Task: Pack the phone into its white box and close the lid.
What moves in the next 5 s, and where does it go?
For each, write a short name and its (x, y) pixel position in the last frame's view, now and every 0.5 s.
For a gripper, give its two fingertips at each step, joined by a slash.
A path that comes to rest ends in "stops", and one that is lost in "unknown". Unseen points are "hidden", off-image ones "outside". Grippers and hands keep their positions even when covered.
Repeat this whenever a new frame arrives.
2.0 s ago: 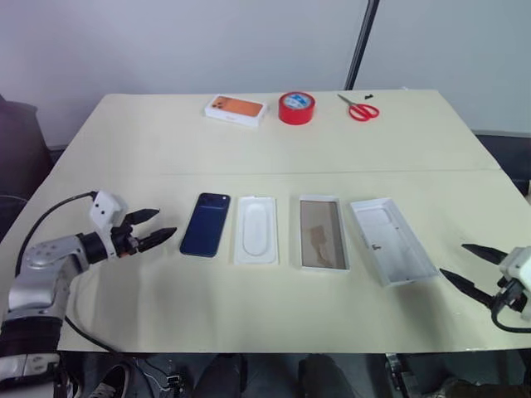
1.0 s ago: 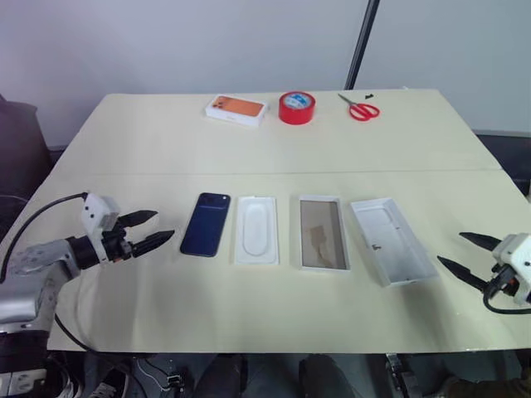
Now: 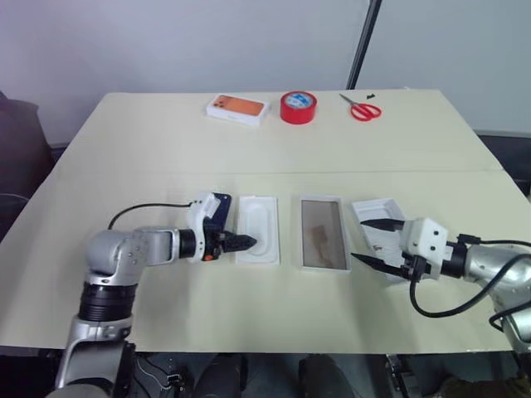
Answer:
white insert tray: (256, 230) (270, 231) (269, 224) (270, 212) (276, 207) (288, 210) (300, 218) (298, 224) (301, 225) (298, 227) (294, 227)
white box base with brown interior: (324, 234) (325, 235) (324, 234) (322, 233) (301, 230) (300, 231) (301, 231) (300, 231) (303, 230) (299, 230) (294, 230)
left gripper: (251, 241)/(257, 241) (254, 241)/(258, 240) (253, 234)/(256, 232) (253, 223)/(257, 221) (260, 218)/(264, 217) (270, 221)/(275, 220) (283, 227)/(287, 226) (285, 223)/(290, 221) (209, 191)/(227, 206) (208, 192)/(225, 209) (186, 202)/(195, 205)
right gripper: (360, 222)/(350, 254) (361, 218)/(349, 249) (331, 243)/(327, 269) (319, 267)/(315, 272) (297, 257)/(295, 272) (313, 240)/(309, 269) (359, 228)/(351, 253) (349, 195)/(336, 218) (290, 217)/(289, 220) (287, 241)/(286, 244) (269, 206)/(268, 209)

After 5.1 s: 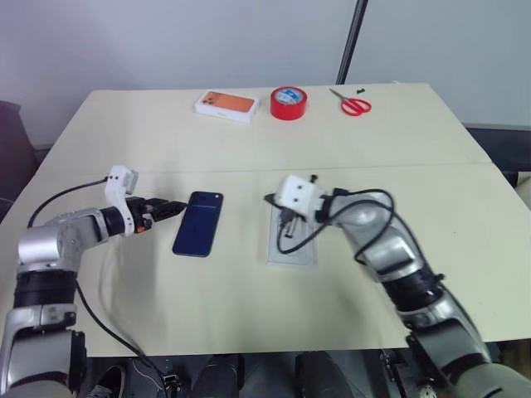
dark blue phone: (197, 225) (197, 225) (205, 225) (204, 225) (205, 219) (209, 201) (222, 199) (226, 198) (227, 199) (235, 205) (243, 212)
white insert tray: (293, 227) (290, 227) (291, 230) (291, 230) (289, 229) (291, 228) (292, 228) (293, 227) (291, 226) (281, 226) (270, 226)
white box base with brown interior: (293, 230) (290, 230) (291, 231) (291, 231) (289, 231) (291, 230) (292, 230) (293, 229) (291, 228) (281, 228) (270, 227)
left gripper: (181, 204)/(187, 204) (191, 219)/(197, 217) (202, 231)/(209, 226) (204, 233)/(212, 230) (204, 228)/(210, 225) (209, 211)/(214, 207) (222, 208)/(227, 204) (229, 206)/(233, 202) (228, 208)/(233, 204) (235, 215)/(240, 211) (242, 223)/(247, 218)
right gripper: (265, 197)/(264, 199) (221, 223)/(220, 226) (216, 225)/(216, 228) (217, 226)/(217, 229) (224, 220)/(222, 227) (250, 213)/(245, 236) (283, 247)/(281, 279) (285, 252)/(284, 265) (285, 256)/(284, 266) (285, 240)/(281, 259) (285, 224)/(279, 252)

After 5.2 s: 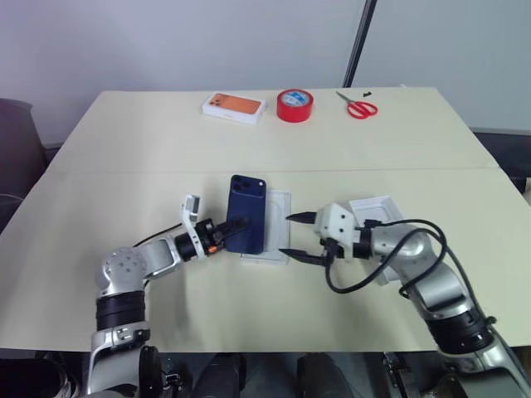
dark blue phone: (246, 215) (256, 219) (264, 224) (264, 226) (269, 227) (289, 231) (302, 234) (303, 235) (313, 237) stops
white insert tray: (266, 226) (265, 226) (264, 226) (264, 226) (269, 227) (289, 231) (302, 234) (303, 235) (313, 237) stops
white box base with brown interior: (266, 227) (265, 227) (264, 227) (264, 227) (269, 228) (289, 233) (302, 236) (303, 237) (314, 239) stops
white box lid with blue phone picture: (392, 239) (390, 238) (388, 238) (389, 238) (390, 239) (395, 241) (404, 242) stops
left gripper: (245, 226)/(250, 221) (250, 224)/(257, 220) (251, 221)/(258, 218) (228, 213)/(232, 210) (235, 216)/(238, 214) (268, 222)/(271, 220) (281, 226)/(285, 224) (276, 234)/(280, 233) (285, 242)/(288, 241) (276, 232)/(280, 243) (248, 212)/(254, 241)
right gripper: (285, 218)/(278, 250) (295, 217)/(287, 247) (294, 215)/(285, 244) (293, 219)/(288, 234) (295, 224)/(294, 229) (322, 230)/(321, 233) (339, 228)/(338, 230) (338, 230)/(336, 232) (340, 236)/(339, 238) (350, 239)/(348, 240) (363, 242)/(359, 240)

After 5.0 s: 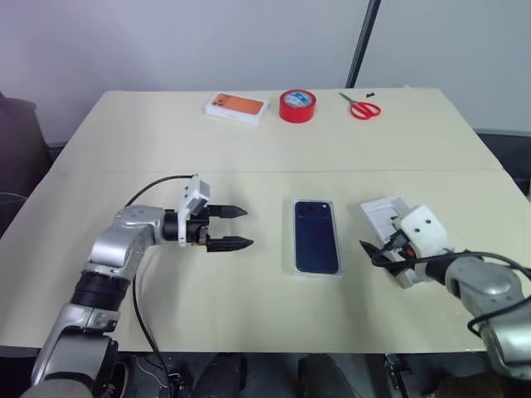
dark blue phone: (316, 237) (318, 237) (314, 237) (312, 236) (307, 235) (304, 235) (307, 235) (310, 235) (314, 236) hidden hidden
white insert tray: (316, 237) (318, 237) (314, 237) (312, 236) (307, 235) (304, 235) (307, 235) (310, 235) (314, 236) hidden hidden
white box base with brown interior: (317, 239) (319, 239) (315, 238) (313, 237) (308, 237) (305, 236) (308, 236) (312, 237) (315, 238) stops
white box lid with blue phone picture: (404, 241) (405, 241) (391, 229) (331, 193) (274, 198) (258, 222) (275, 220) (286, 225) (296, 230) (305, 231) (317, 232)
left gripper: (248, 212)/(254, 241) (242, 223)/(244, 260) (242, 221)/(245, 259) (240, 209)/(247, 243) (237, 198)/(248, 230) (240, 206)/(246, 229) (267, 226)/(269, 229) (267, 219)/(268, 221) (266, 211)/(267, 214) (276, 220)/(277, 222) (289, 223)/(290, 226)
right gripper: (363, 242)/(359, 240) (380, 260)/(373, 261) (378, 236)/(372, 249) (323, 203)/(323, 215) (270, 215)/(275, 221) (253, 235)/(260, 239) (270, 221)/(275, 227) (303, 217)/(306, 221) (336, 213)/(336, 216) (336, 218)/(336, 221) (340, 222)/(340, 224)

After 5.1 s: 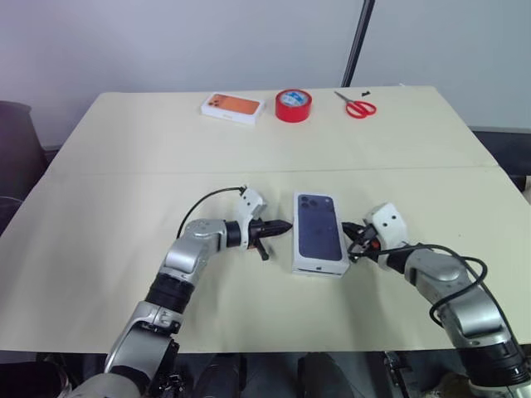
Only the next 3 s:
white box lid with blue phone picture: (319, 232) (318, 235) (317, 239) (316, 242) stops
left gripper: (292, 224)/(293, 226) (291, 232)/(292, 235) (290, 240)/(291, 243) (290, 249)/(290, 251) (289, 226)/(294, 233) (290, 210)/(300, 222) (291, 193)/(306, 211)
right gripper: (341, 222)/(341, 225) (342, 228)/(342, 231) (342, 237)/(342, 239) (342, 245)/(342, 248) (341, 232)/(335, 241) (340, 219)/(328, 234) (339, 206)/(320, 227)

